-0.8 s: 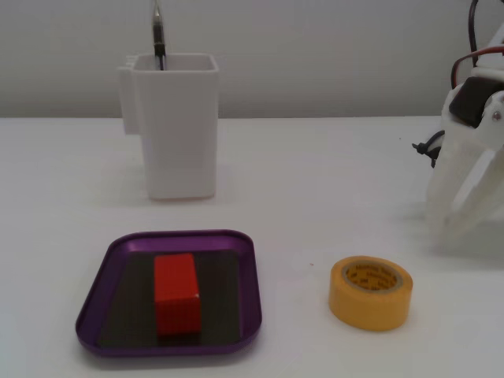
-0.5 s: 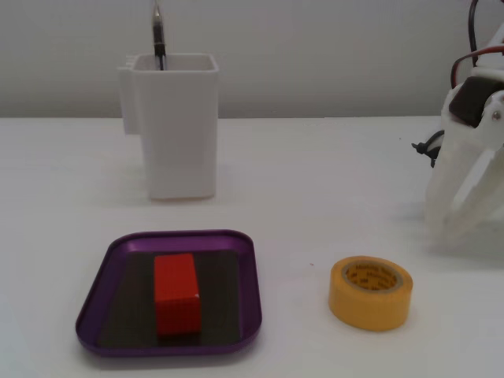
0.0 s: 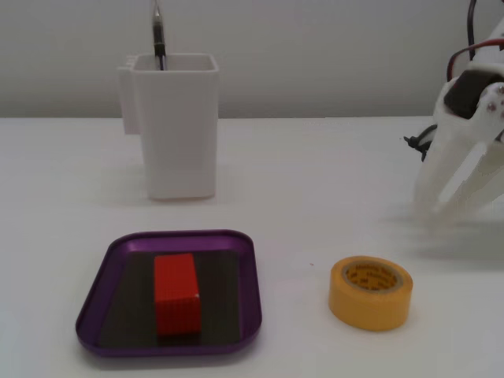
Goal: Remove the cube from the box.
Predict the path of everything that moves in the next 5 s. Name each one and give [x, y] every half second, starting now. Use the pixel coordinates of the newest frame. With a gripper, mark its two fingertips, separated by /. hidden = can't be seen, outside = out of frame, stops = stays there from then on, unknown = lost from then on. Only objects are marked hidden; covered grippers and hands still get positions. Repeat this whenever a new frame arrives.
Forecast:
red cube: [176, 294] [176, 294] [176, 294] [176, 294] [176, 294] [184, 291] [193, 176] [254, 145] [318, 160] [342, 225] [328, 225]
white robot gripper: [420, 219]/[432, 226] [293, 247]/[340, 254] [166, 274]/[249, 282] [118, 285]/[210, 292] [121, 284]/[206, 291] [152, 284]/[209, 287] [161, 173]/[223, 171] [225, 143]/[280, 142] [294, 157]/[339, 157] [316, 216]/[361, 220] [302, 204]/[361, 219]

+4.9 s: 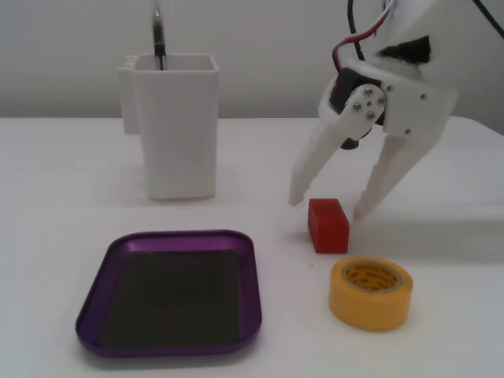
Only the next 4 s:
white robot gripper: [295, 204]/[357, 219] [333, 205]/[378, 218] [372, 207]/[400, 217] [411, 208]/[421, 216] [418, 217]/[429, 223] [424, 226]/[436, 230] [428, 232]/[440, 234] stops

